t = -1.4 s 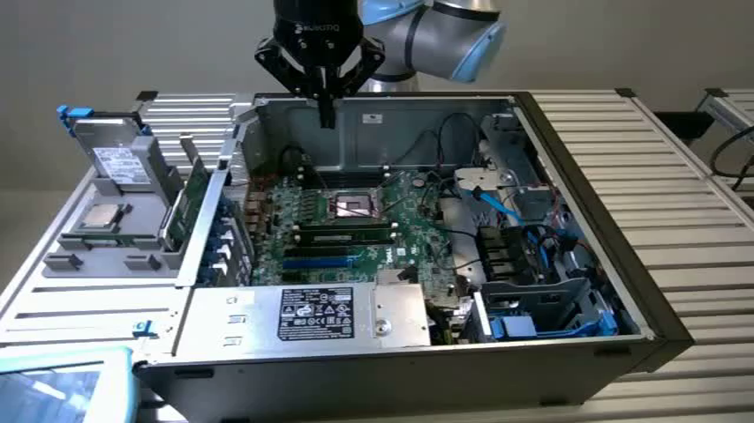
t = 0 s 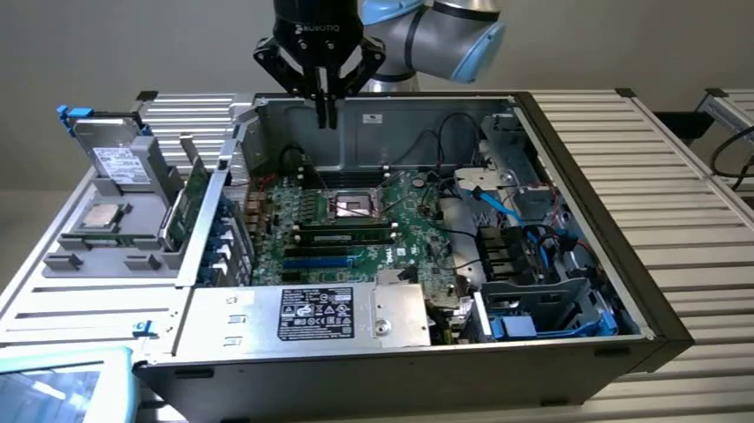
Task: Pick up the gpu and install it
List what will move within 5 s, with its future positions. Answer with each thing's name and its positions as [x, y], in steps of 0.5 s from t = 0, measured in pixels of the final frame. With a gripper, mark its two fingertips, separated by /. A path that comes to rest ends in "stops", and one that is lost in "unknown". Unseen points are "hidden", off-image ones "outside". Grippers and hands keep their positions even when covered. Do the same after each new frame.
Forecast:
gripper: [329, 123]/[326, 123] [321, 125]/[312, 125] [303, 125]/[294, 125] [305, 125]/[289, 125] [305, 125]/[289, 125] [305, 122]/[289, 122] [306, 121]/[283, 121] [305, 120]/[281, 120] [296, 120]/[273, 120] [277, 118]/[253, 118] [257, 118]/[234, 118]

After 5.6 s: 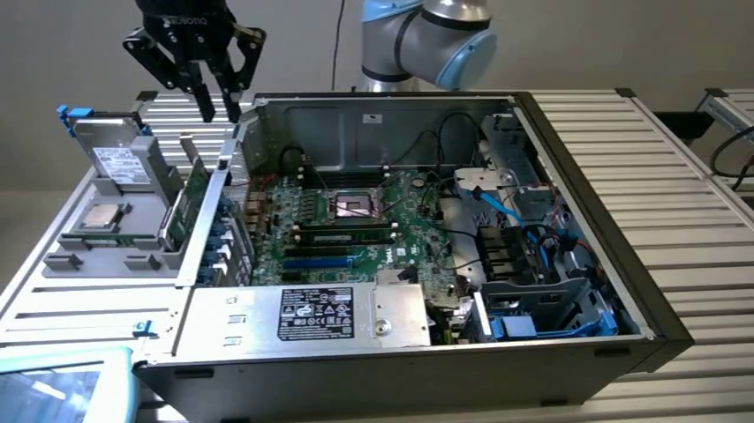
gripper: [234, 118]/[210, 117] [214, 117]/[190, 117] [195, 118]/[171, 118] [176, 118]/[152, 118] [156, 119]/[133, 119] [147, 119]/[123, 119] [147, 119]/[123, 119] [147, 119]/[123, 119] [147, 121]/[124, 121] [150, 127]/[127, 127] [153, 134]/[130, 134]

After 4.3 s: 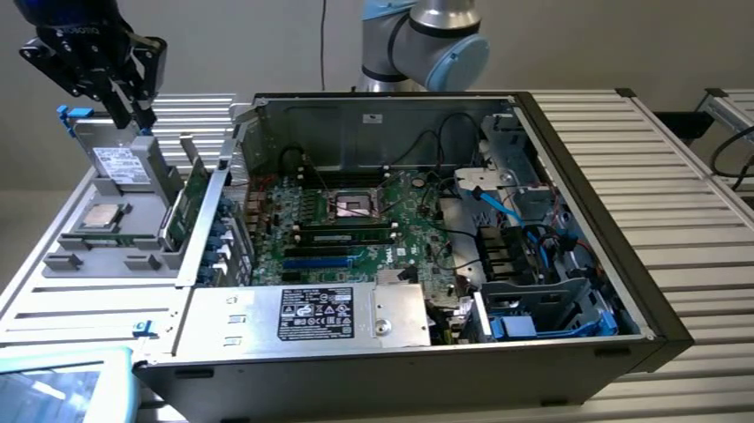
gripper: [149, 125]/[126, 125] [152, 131]/[129, 131] [155, 137]/[132, 137] [157, 144]/[135, 143] [160, 149]/[138, 149] [160, 155]/[138, 155] [161, 161]/[139, 160] [164, 166]/[137, 166] [166, 171]/[139, 171] [170, 176]/[143, 176] [176, 181]/[149, 181]

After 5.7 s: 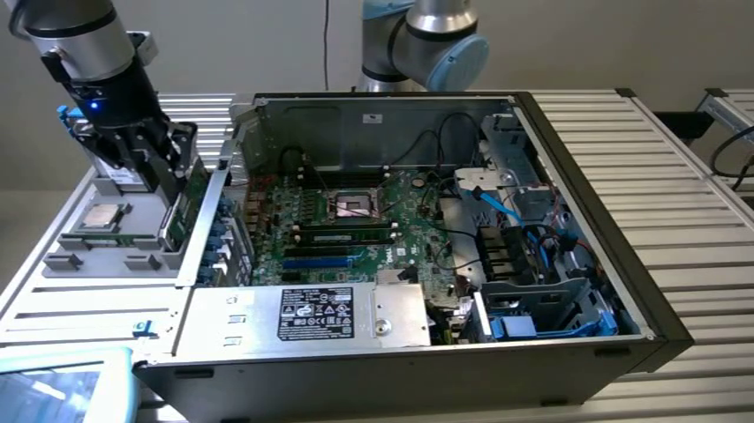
gripper: [181, 188]/[156, 188] [184, 193]/[158, 192] [186, 197]/[161, 197] [189, 201]/[163, 201] [190, 204]/[166, 204] stops

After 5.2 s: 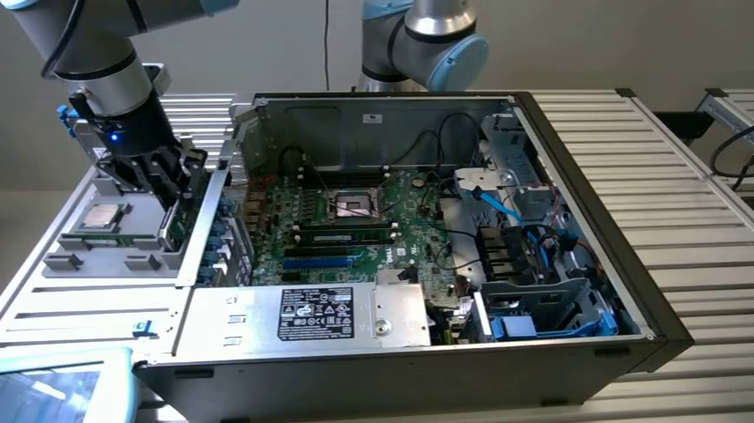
green graphics card: [185, 204] [185, 204] [185, 204] [185, 204] [181, 197] [178, 190] [174, 183] [170, 176] [165, 165] [159, 153] [153, 140]
gripper: [188, 207]/[170, 207] [189, 208]/[171, 208] [189, 208]/[171, 208] [186, 208]/[174, 208] [186, 208]/[174, 208] [183, 202]/[171, 202] [178, 190]/[165, 190] [172, 178]/[159, 178] [166, 165]/[152, 165] [159, 151]/[145, 151] [152, 136]/[138, 136]

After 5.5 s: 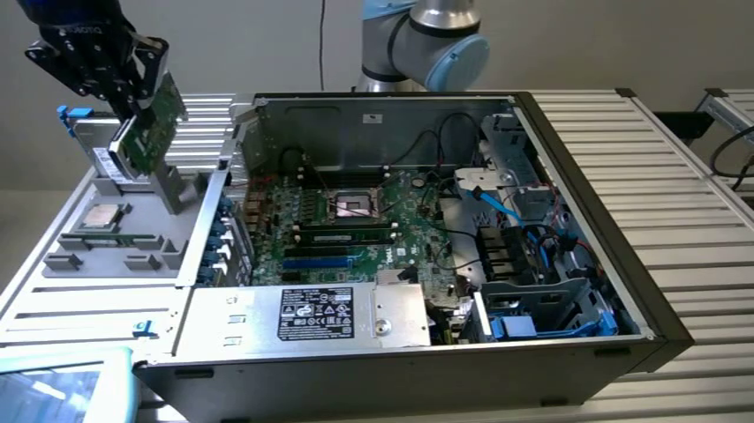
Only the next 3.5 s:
green graphics card: [147, 128] [141, 116] [135, 103] [129, 91] [123, 79] stops
gripper: [146, 122]/[131, 122] [138, 105]/[123, 105] [130, 87]/[114, 87] [122, 71]/[105, 71] stops

